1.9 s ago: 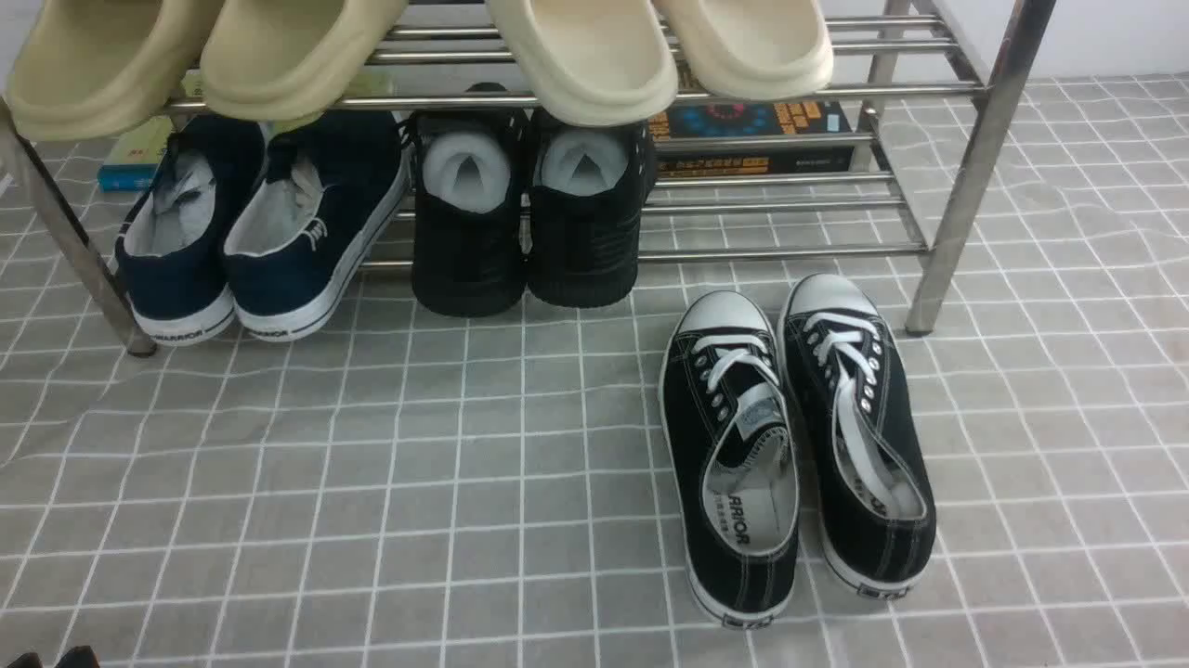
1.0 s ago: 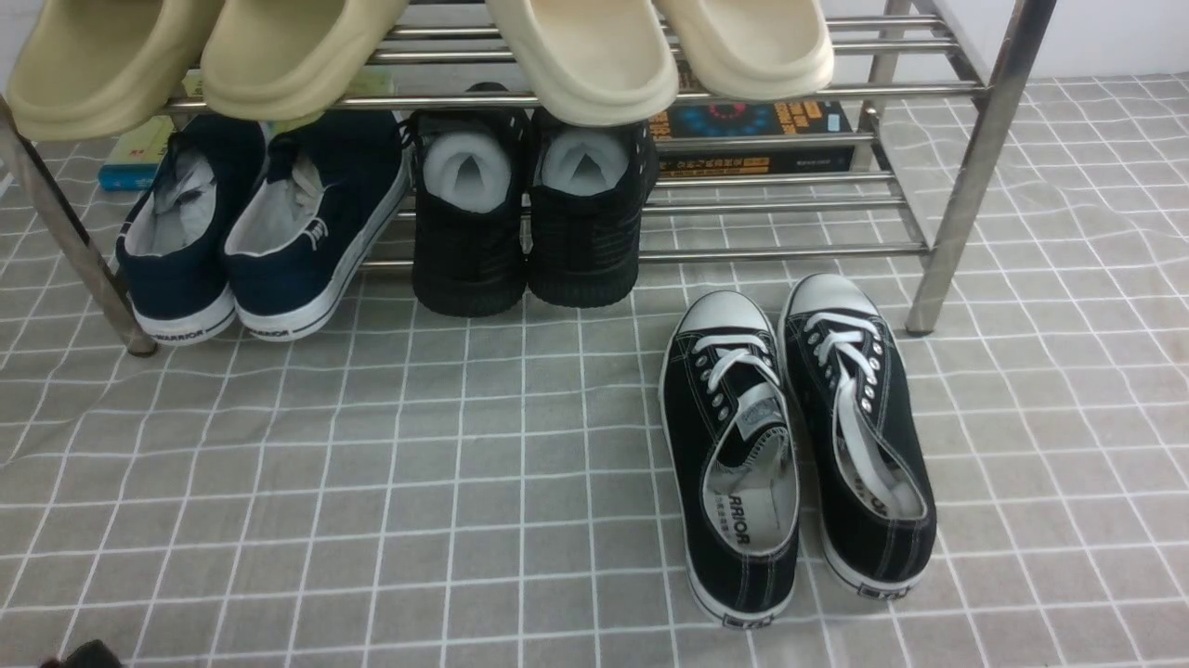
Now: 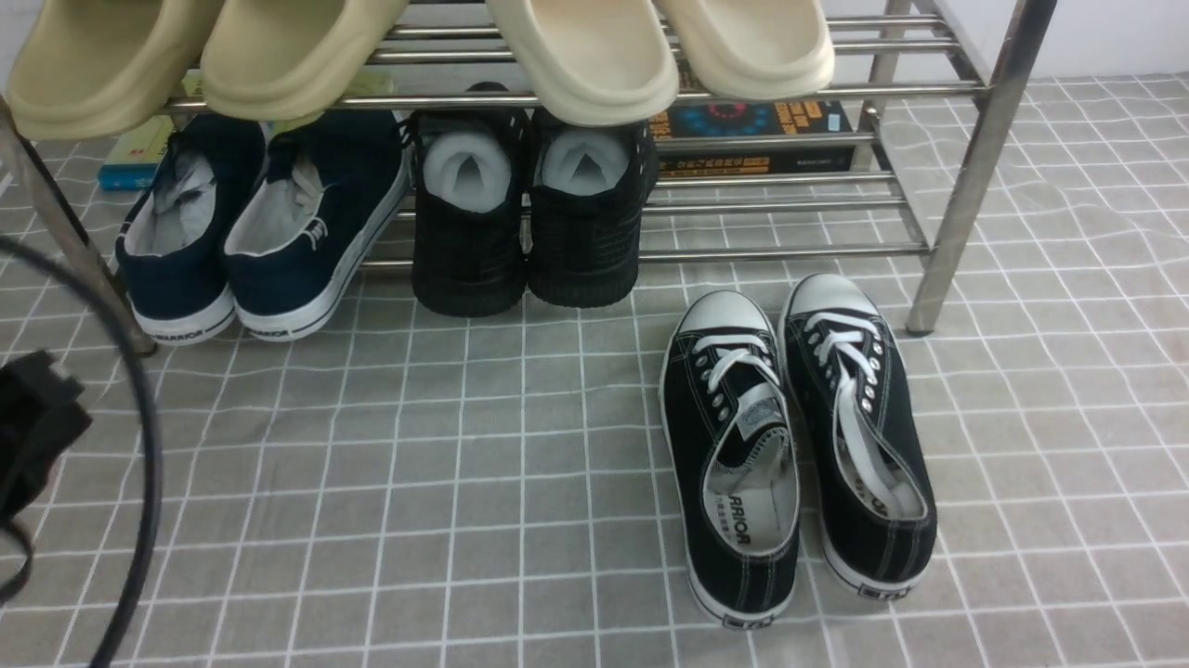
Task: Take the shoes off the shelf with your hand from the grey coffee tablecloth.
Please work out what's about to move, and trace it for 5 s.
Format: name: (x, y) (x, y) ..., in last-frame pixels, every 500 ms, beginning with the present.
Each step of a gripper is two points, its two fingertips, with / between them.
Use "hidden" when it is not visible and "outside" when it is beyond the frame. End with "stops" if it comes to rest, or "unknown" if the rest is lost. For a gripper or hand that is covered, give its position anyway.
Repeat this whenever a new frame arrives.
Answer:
navy slip-on shoe: (191, 223) (191, 223) (191, 223) (195, 226) (175, 295) (137, 406) (107, 496) stops
robot's left gripper: (66, 412)/(68, 410) (138, 288)/(167, 223) (101, 290)/(122, 221) (133, 321)/(148, 256) (135, 354)/(139, 347) outside outside/(3, 567) outside (204, 316)/(240, 269) (235, 296)/(264, 249) (220, 247)/(246, 197)

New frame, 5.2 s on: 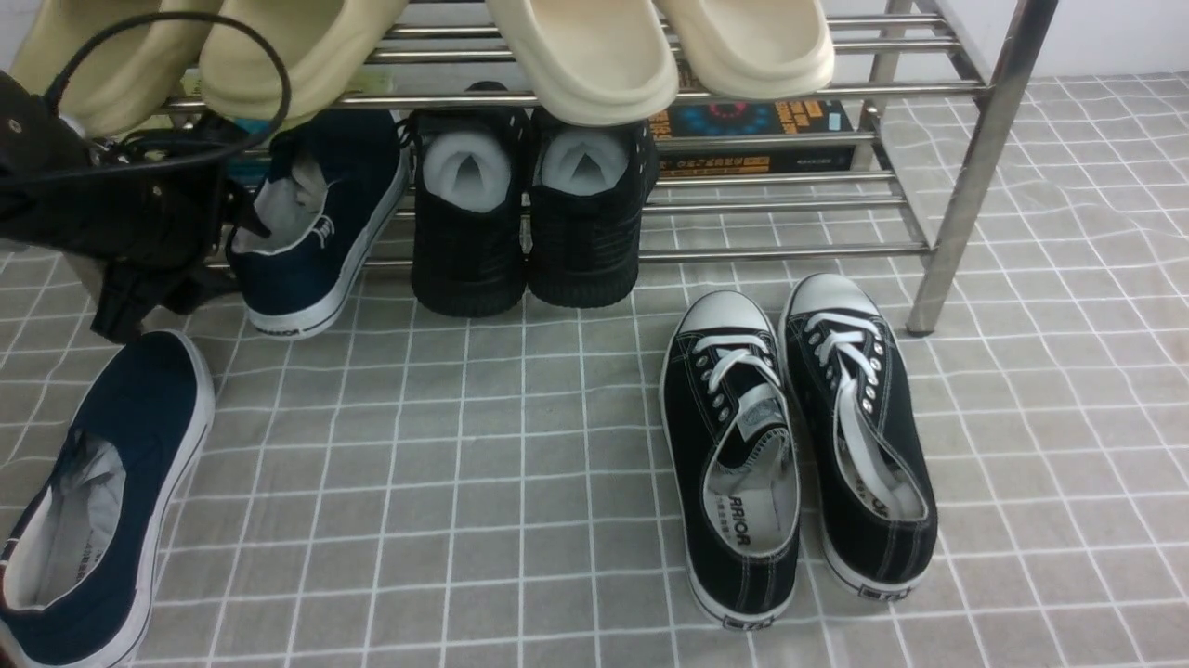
navy slip-on shoe: (318, 213) (323, 219) (249, 338) (225, 423) (251, 406) (253, 439) (255, 471) (247, 482) stops
robot's left gripper: (231, 276)/(257, 227) (253, 317)/(270, 289) (160, 442)/(166, 435) (113, 524)/(120, 517) (143, 508)/(152, 500) (163, 556)/(172, 546) (143, 569)/(155, 559) (103, 593)/(176, 544) (64, 456)/(71, 455) (133, 528)/(134, 528) (69, 569)/(73, 569)

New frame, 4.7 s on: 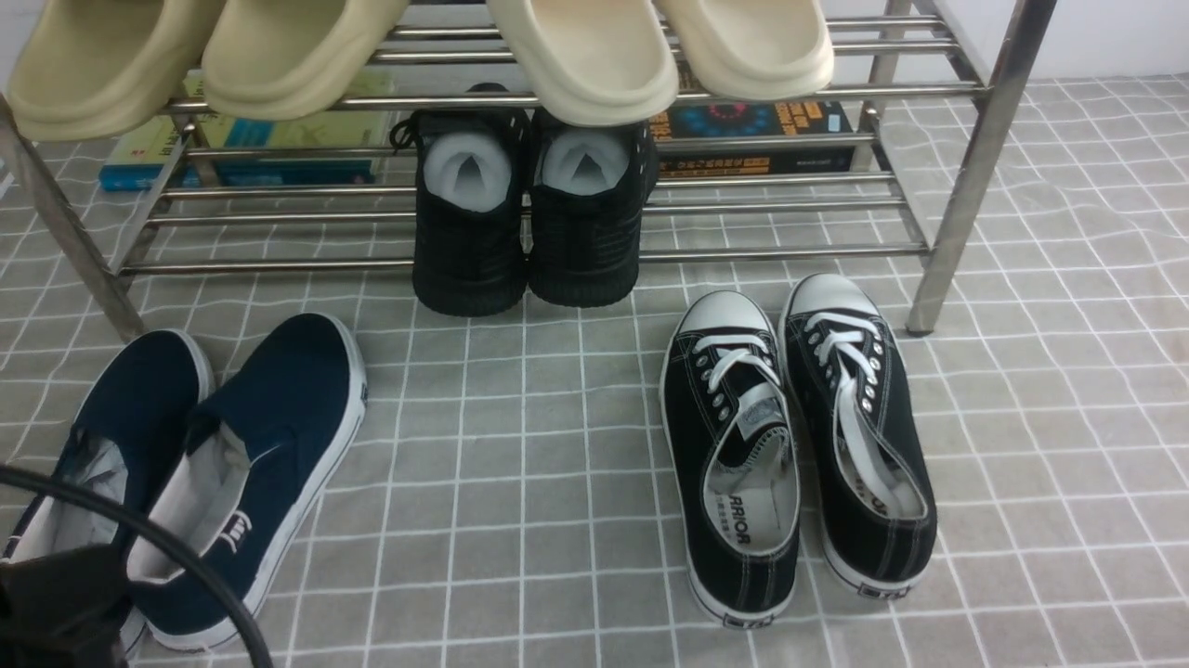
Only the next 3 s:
robot's left gripper: (107, 569)/(110, 569) (74, 570)/(79, 570) (66, 666)/(73, 666) outside stops

